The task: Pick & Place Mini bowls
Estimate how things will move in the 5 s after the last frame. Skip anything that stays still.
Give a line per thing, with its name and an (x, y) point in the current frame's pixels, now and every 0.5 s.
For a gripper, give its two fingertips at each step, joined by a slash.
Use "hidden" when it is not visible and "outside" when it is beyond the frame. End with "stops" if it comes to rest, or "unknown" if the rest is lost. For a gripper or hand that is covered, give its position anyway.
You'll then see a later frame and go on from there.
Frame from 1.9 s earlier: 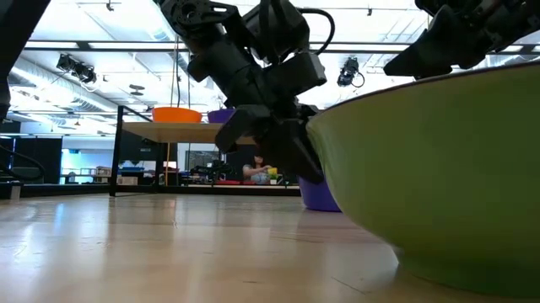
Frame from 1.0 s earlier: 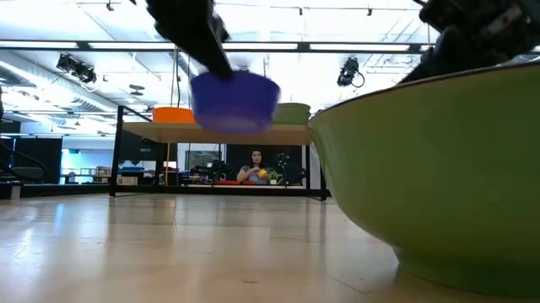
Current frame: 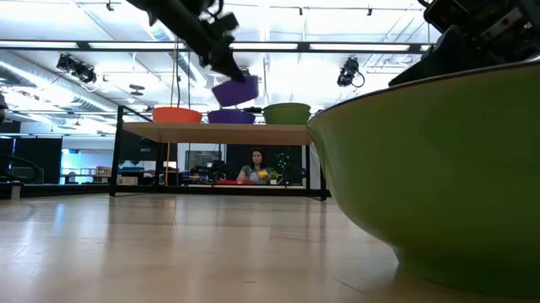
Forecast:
purple plastic bowl: (235, 91) (230, 98) (225, 105) (226, 111) stops
robot's left gripper: (244, 79)/(244, 79) (238, 92)/(238, 92) (232, 98)/(233, 98) (232, 99)/(232, 99) (232, 94)/(234, 94) (204, 67)/(204, 66) (182, 88)/(182, 88) (173, 103)/(172, 103) (170, 104)/(170, 104) (177, 78)/(177, 77) (208, 46)/(207, 44)
robot's right gripper: (392, 83)/(391, 84) (391, 83)/(391, 84) (391, 83)/(391, 84) (391, 83)/(391, 84) (392, 84)/(391, 84) (396, 84)/(396, 84) (475, 97)/(472, 104) outside outside outside (406, 95)/(406, 96)

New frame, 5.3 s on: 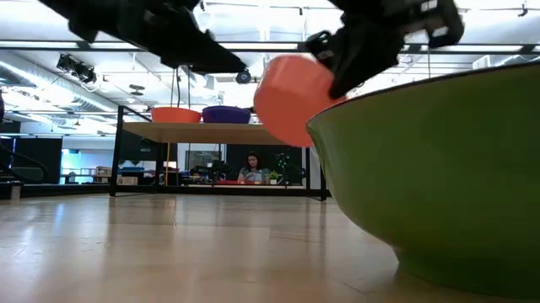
orange plastic bowl: (300, 100) (280, 119) (267, 115) (250, 122) (239, 120) (217, 77) (185, 65) (178, 84) (176, 96) (176, 107) (175, 112)
robot's left gripper: (244, 68)/(238, 63) (256, 101)/(241, 96) (245, 99)/(235, 96) (222, 89)/(221, 89) (225, 130)/(225, 130) (219, 60)/(218, 60) (192, 57)/(192, 57) (192, 74)/(192, 74) (194, 80)/(194, 80) (192, 102)/(192, 102) (189, 110)/(189, 110)
robot's right gripper: (335, 95)/(334, 95) (323, 117)/(322, 117) (316, 114)/(313, 113) (295, 97)/(281, 90) (305, 43)/(285, 44) (318, 122)/(317, 122) (326, 108)/(326, 108) stops

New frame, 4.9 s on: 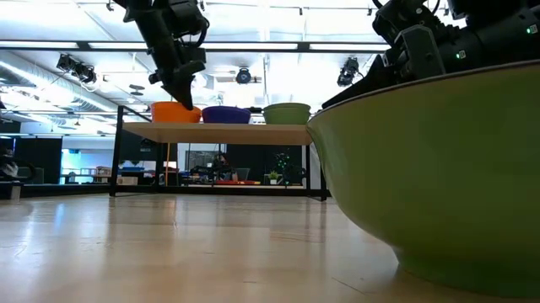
purple plastic bowl: hidden hidden hidden hidden hidden hidden hidden (306, 103) (290, 113) (278, 124) (264, 127)
robot's left gripper: (189, 110)/(189, 110) (185, 108)/(189, 108) (187, 70)/(191, 65) (206, 60)/(204, 54) (211, 81)/(209, 78) (216, 71)/(215, 68) (239, 17)/(237, 11) (276, 57)/(265, 51) (275, 82)/(265, 81) (262, 109)/(254, 109) (245, 110)/(245, 110)
robot's right gripper: (325, 106)/(325, 106) (325, 106)/(325, 106) (328, 112)/(328, 112) (371, 89)/(369, 92) outside outside outside (361, 111)/(360, 111) (310, 114)/(309, 114) (299, 126)/(299, 126) (283, 105)/(276, 101)

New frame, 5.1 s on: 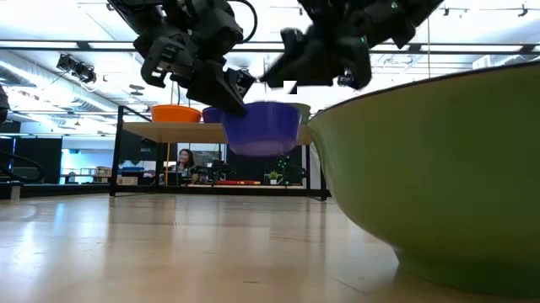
purple plastic bowl: (261, 128) (250, 102) (241, 101) (232, 100) (229, 102) (228, 107) (226, 112) stops
green ceramic bowl: (472, 173) (472, 173) (472, 173) (472, 173) (472, 173) (472, 173) (472, 173) (472, 173) (472, 173) (472, 173) (453, 172)
robot's left gripper: (244, 112)/(244, 112) (241, 92)/(241, 92) (241, 52)/(241, 52) (233, 83)/(233, 83) (234, 94)/(234, 94) (233, 103)/(233, 103) (232, 106)/(233, 103) (237, 64)/(236, 57) (260, 47)/(258, 43) (239, 81)/(238, 79) (234, 85)/(233, 83)
robot's right gripper: (272, 85)/(264, 81) (305, 56)/(293, 63) (324, 96)/(320, 100) (323, 101)/(321, 103) (323, 102)/(321, 104) (323, 102)/(321, 103) (322, 99)/(320, 101) (322, 95)/(320, 99) outside/(337, 14) outside outside

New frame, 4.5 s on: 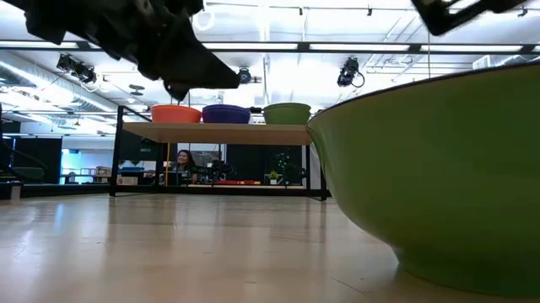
green ceramic bowl: (472, 173) (453, 172) (434, 170) (316, 58) (284, 58) (285, 73) (286, 91) (288, 103) (288, 108) stops
robot's left gripper: (239, 81)/(238, 79) (234, 85)/(233, 83) (231, 83)/(231, 81) (231, 84)/(230, 82) (232, 86)/(231, 84) (239, 93)/(239, 92) (239, 94)/(238, 93) stops
robot's right gripper: outside outside outside (329, 13)/(329, 13) (286, 45)/(286, 45) (285, 60)/(285, 60) (284, 84)/(284, 84) (285, 95)/(285, 95) (286, 102)/(286, 102) (282, 100)/(282, 99) (279, 82)/(280, 81)

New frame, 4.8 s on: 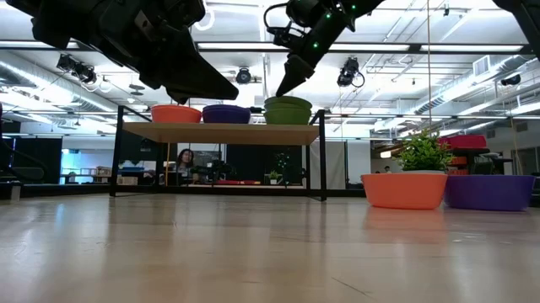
orange plastic bowl: (404, 190) (404, 190) (404, 190) (403, 190) (403, 190) (340, 146) (283, 138) (264, 141) (248, 139) (228, 129) (195, 64)
robot's left gripper: (237, 95)/(237, 93) (232, 100)/(231, 98) (231, 102)/(230, 100) (233, 102)/(232, 101) (233, 102)/(232, 101) (244, 76)/(242, 74) (252, 94)/(236, 84) (237, 122)/(228, 121) (221, 117)/(221, 117) (213, 126)/(213, 126) (186, 48)/(185, 48)
robot's right gripper: (277, 96)/(277, 95) (303, 66)/(303, 66) (410, 108)/(409, 109) (415, 172)/(407, 170) (412, 177)/(408, 177) (360, 106)/(360, 106) (304, 118)/(304, 118) (287, 113)/(287, 113) (271, 91)/(268, 91) outside outside

